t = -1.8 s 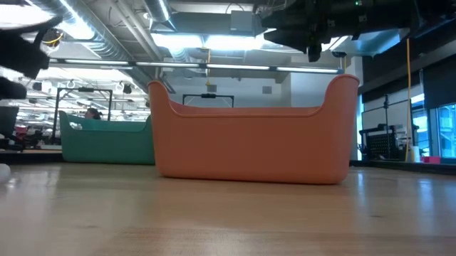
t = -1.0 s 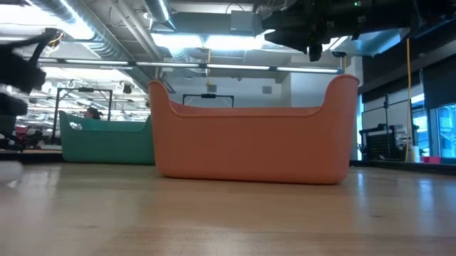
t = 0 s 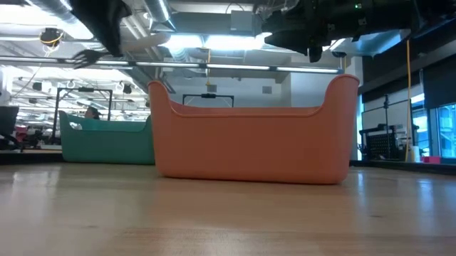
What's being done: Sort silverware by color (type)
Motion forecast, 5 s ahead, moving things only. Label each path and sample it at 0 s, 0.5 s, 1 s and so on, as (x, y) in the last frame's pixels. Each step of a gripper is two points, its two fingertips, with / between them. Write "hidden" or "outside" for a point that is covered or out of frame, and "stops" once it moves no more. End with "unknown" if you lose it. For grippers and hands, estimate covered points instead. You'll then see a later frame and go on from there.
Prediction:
white-handled fork: (123, 48) (141, 72) (129, 104) (125, 117) (129, 119) (130, 120) (126, 123) (126, 125) hidden hidden hidden
robot's left gripper: (121, 57)/(119, 56) (143, 74)/(143, 75) (128, 104)/(128, 104) (126, 118)/(125, 119) (136, 119)/(136, 120) (135, 120)/(135, 120) (132, 121)/(132, 121) (131, 125)/(131, 125) (131, 125)/(130, 126) (129, 125)/(128, 126) (125, 100)/(126, 101)
robot's right gripper: (262, 30)/(264, 40) (262, 30)/(265, 41) (263, 35)/(265, 44) (263, 34)/(264, 43) (258, 53)/(258, 57) stops

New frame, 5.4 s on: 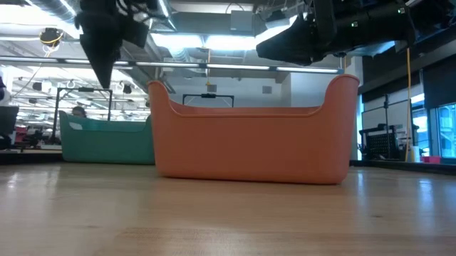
robot's left gripper: (107, 88)/(106, 86) (48, 64)/(41, 57) outside outside outside outside outside outside outside outside outside
robot's right gripper: (256, 50)/(258, 55) (256, 43)/(257, 50) (256, 39)/(256, 47) (253, 36)/(252, 47) (231, 44)/(232, 54) (230, 46)/(231, 55) (230, 46)/(231, 55) (230, 47)/(232, 56) (230, 46)/(232, 56) (231, 49)/(232, 58) (231, 50)/(232, 59)

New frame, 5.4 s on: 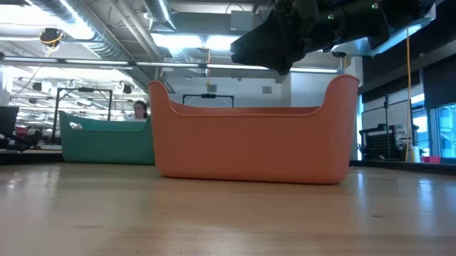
orange plastic utensil: hidden hidden hidden (36, 11) (94, 23) (156, 43) (197, 90) (197, 122) hidden hidden hidden
robot's left gripper: outside outside outside (23, 7)/outside outside (191, 14)/(189, 11) (224, 63)/(223, 62) (219, 95)/(218, 94) (200, 20)/(195, 13) outside outside
robot's right gripper: (231, 50)/(233, 60) (230, 47)/(232, 58) (229, 43)/(232, 54) (252, 65)/(256, 72) (253, 67)/(259, 73) (253, 67)/(259, 73) (254, 69)/(260, 74) (254, 70)/(260, 75) (253, 70)/(258, 77) (287, 2)/(282, 20) outside

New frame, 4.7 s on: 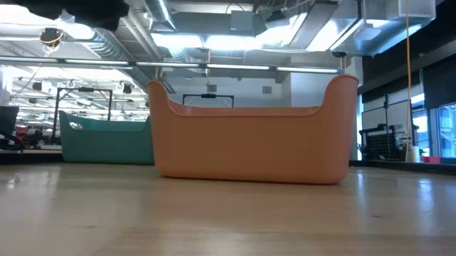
robot's left gripper: (126, 9)/(106, 0) outside outside (114, 0)/outside (113, 3)/outside (113, 5)/outside (113, 5)/outside (113, 4)/outside outside outside (102, 0)/outside
robot's right gripper: outside outside outside outside outside (368, 37)/(368, 37) (259, 41)/(259, 41) (245, 121)/(245, 120) (247, 143)/(248, 142) (283, 42)/(285, 56) outside

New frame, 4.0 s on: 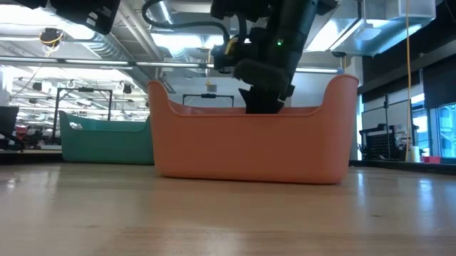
gray metal utensil: hidden hidden hidden hidden hidden hidden (274, 23) (259, 49) (244, 79) (235, 104) (233, 110)
robot's left gripper: outside outside (102, 0)/outside (101, 1)/outside outside outside outside outside outside outside outside
robot's right gripper: (247, 143)/(248, 142) (278, 54)/(280, 65) outside outside outside outside (280, 11)/(280, 11) (250, 45)/(250, 45) (246, 79)/(246, 79) (234, 103)/(234, 103) (234, 111)/(235, 111)

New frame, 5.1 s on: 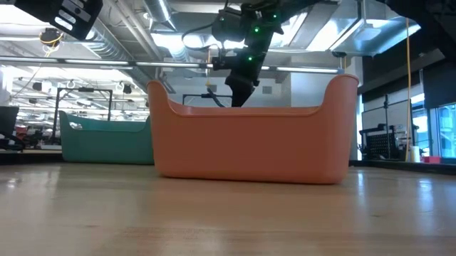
robot's left gripper: outside outside outside outside (128, 43)/(120, 37) (110, 72)/(106, 71) (106, 68)/(106, 68) (104, 62)/(104, 62) (104, 52)/(104, 52) stops
robot's right gripper: (234, 111)/(234, 111) (234, 111)/(234, 111) (230, 116)/(232, 115) (244, 80)/(246, 81) (278, 71)/(279, 73) (302, 68)/(302, 69) (319, 72)/(319, 73) (348, 75)/(348, 75) (352, 79)/(351, 79) stops

